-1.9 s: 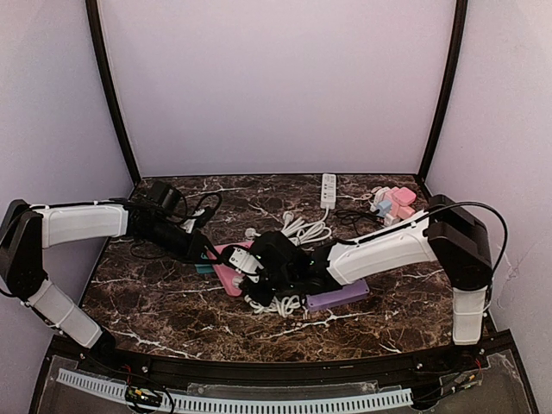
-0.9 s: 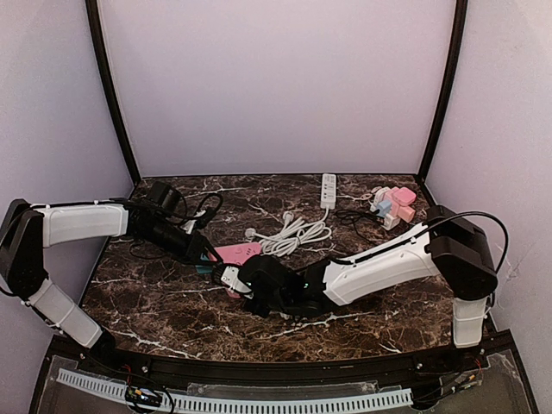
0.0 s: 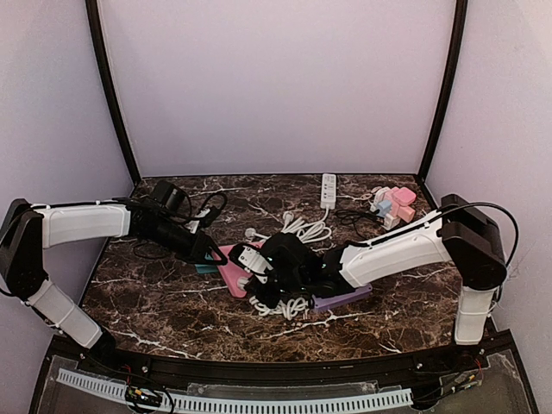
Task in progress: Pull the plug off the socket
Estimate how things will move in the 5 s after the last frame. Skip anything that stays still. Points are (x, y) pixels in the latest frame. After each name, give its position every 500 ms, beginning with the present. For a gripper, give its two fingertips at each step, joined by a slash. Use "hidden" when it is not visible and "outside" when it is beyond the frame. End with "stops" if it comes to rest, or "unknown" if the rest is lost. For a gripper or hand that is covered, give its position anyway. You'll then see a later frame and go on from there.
pink triangular power strip: (236, 267) (230, 265) (227, 263) (213, 245) (200, 229) (197, 223) (213, 227) (236, 255) (248, 281) (258, 288) (270, 281)
white plug with bundled cord: (277, 304) (278, 303) (276, 300) (264, 276) (248, 260) (238, 264) (242, 265) (246, 263) (242, 261) (237, 258) (235, 256)
teal power strip: (223, 262) (223, 262) (223, 257) (223, 255) (223, 255) (223, 255) (223, 255) (224, 254) (222, 252) (219, 251) (217, 252)
purple power strip: (341, 296) (340, 294) hidden hidden (309, 270) (306, 267) (306, 265) (300, 254) (292, 238) (287, 229) (285, 227)
robot's left gripper: (218, 262)/(223, 262) (211, 261)/(217, 261) (210, 259)/(215, 259) (194, 235)/(200, 236) (180, 230)/(186, 230) (179, 227)/(185, 227) (194, 230)/(199, 230) (214, 247)/(218, 248) (225, 288)/(229, 287) (234, 292)/(239, 291) (252, 281)/(257, 279)
robot's right gripper: (247, 286)/(250, 282) (247, 286)/(250, 282) (245, 282)/(248, 278) (255, 246)/(258, 242) (227, 246)/(243, 227) (252, 270)/(273, 252) (271, 291)/(292, 280) (279, 276)/(299, 269) (277, 262)/(296, 255) (268, 244)/(287, 237) (276, 210)/(303, 202)

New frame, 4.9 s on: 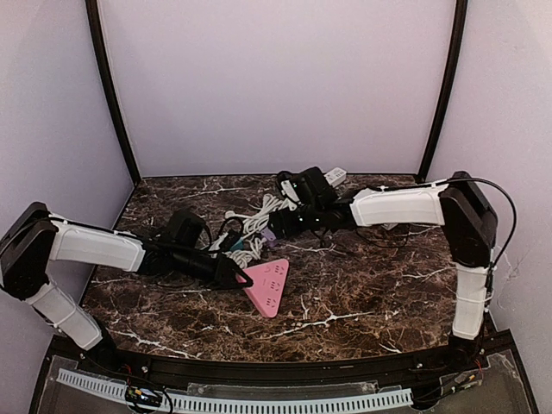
pink triangular power strip: (266, 285) (280, 270) stops
robot's left gripper: (245, 285)/(250, 284) (261, 271)/(269, 269) (253, 275)/(273, 273) (227, 246)/(253, 251) (182, 207)/(207, 210) (170, 207)/(195, 211) stops
robot's right gripper: (270, 225)/(295, 217) (303, 214)/(335, 205) (334, 216)/(368, 208) (358, 213)/(391, 210) (378, 209)/(406, 218) (369, 216)/(388, 225) (365, 213)/(376, 218) (360, 223)/(379, 222) (363, 227)/(383, 221) (364, 226)/(378, 218) (367, 219)/(368, 219)

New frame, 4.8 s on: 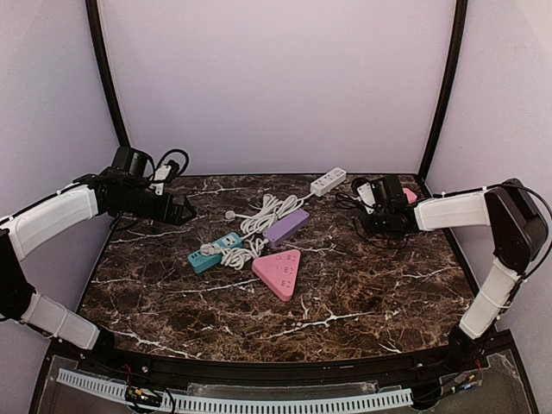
pink cube socket with chargers: (394, 206) (389, 212) (365, 234) (338, 269) (328, 285) stops
pink plug adapter: (405, 197) hidden hidden hidden hidden hidden (329, 267) stops
robot's left gripper: (170, 210)/(196, 215) (170, 210)/(195, 215) (171, 211)/(196, 216) (171, 211)/(196, 216) (173, 213)/(198, 217) (197, 221)/(219, 228) (263, 228)/(281, 239) (295, 245)/(311, 253) (303, 253)/(314, 258) (308, 264)/(316, 267) (312, 268)/(319, 269)
robot's right gripper: (368, 217)/(370, 216) (365, 225)/(366, 224) (356, 243)/(356, 243) (325, 285)/(325, 285) (287, 304)/(302, 287) (305, 269)/(338, 247) (337, 274)/(371, 268) (332, 273)/(362, 276) (328, 271)/(356, 278) (327, 267)/(354, 276) (327, 259)/(353, 268)

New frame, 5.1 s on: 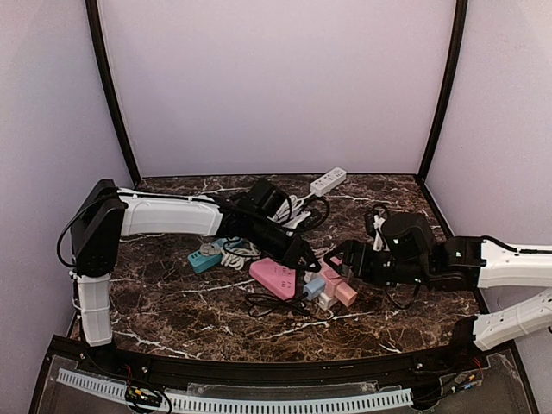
pink cube socket with chargers: (330, 285) (337, 290) (339, 291) (339, 291) (340, 291) (344, 293) (345, 294) (345, 294) (343, 294) (342, 293) (337, 289)
pink plug adapter: (331, 267) (335, 269) (336, 269) (336, 269) (337, 270) (343, 273) (345, 274) (345, 274) (346, 277) (347, 279) (342, 273)
robot's left gripper: (313, 269)/(320, 271) (314, 274)/(322, 277) (313, 255)/(324, 261) (318, 270)/(331, 272) (326, 265)/(339, 268) (335, 273)/(347, 276) (344, 275)/(355, 280) (347, 280)/(358, 286) (346, 281)/(357, 288) (322, 260)/(334, 271) (300, 241)/(314, 250)
robot's right gripper: (326, 257)/(352, 266) (331, 255)/(359, 263) (341, 257)/(372, 265) (349, 254)/(379, 262) (346, 260)/(373, 267) (347, 255)/(374, 265) (347, 256)/(371, 267) (349, 259)/(368, 270) (351, 265)/(366, 274) (351, 266)/(359, 270) (340, 262)/(346, 263)

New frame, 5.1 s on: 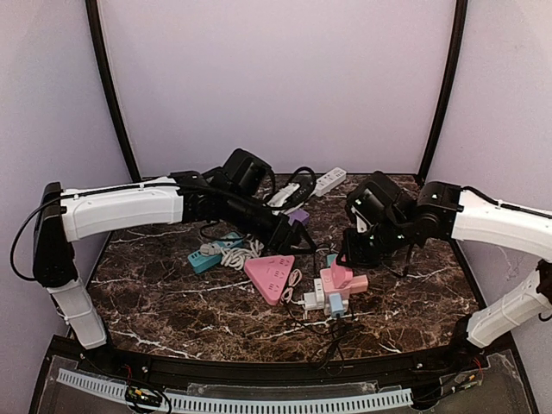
robot's left gripper: (300, 243)/(315, 251) (295, 260)/(309, 264) (301, 262)/(314, 264) (302, 263)/(315, 265) (302, 263)/(316, 264) (308, 264)/(322, 265) (315, 268)/(328, 268) (317, 269)/(328, 270) (321, 271)/(331, 271) stops
robot's right gripper: (338, 262)/(344, 262) (324, 264)/(336, 263) (325, 271)/(341, 270) (320, 274)/(345, 270) (326, 275)/(350, 271) (333, 274)/(351, 271) (335, 276)/(348, 274) (337, 274)/(345, 273) stops

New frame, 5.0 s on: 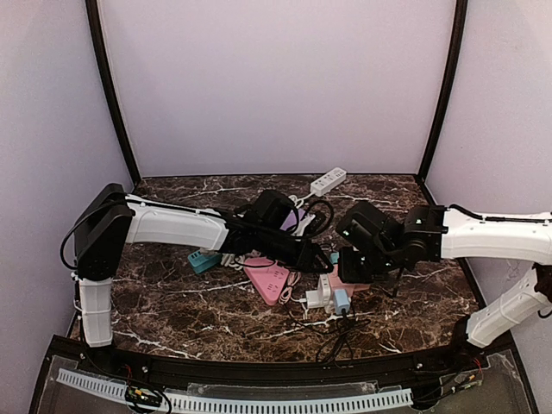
pink plug adapter: hidden hidden hidden hidden hidden hidden hidden (332, 214) (327, 216) (320, 220) (316, 223)
robot's left gripper: (322, 271)/(331, 272) (323, 271)/(331, 272) (324, 272)/(332, 272) (324, 275)/(332, 276) (313, 288)/(325, 290) (308, 246)/(323, 248) (308, 263)/(323, 265) (262, 213)/(280, 217) (224, 222)/(244, 226) stops
robot's right gripper: (341, 273)/(346, 273) (340, 274)/(345, 273) (342, 273)/(348, 273) (351, 273)/(356, 273) (348, 272)/(353, 272) (332, 271)/(338, 270) (325, 264)/(330, 264) (326, 232)/(331, 231) (324, 217)/(328, 217) (315, 217)/(318, 217) (310, 221)/(324, 222)

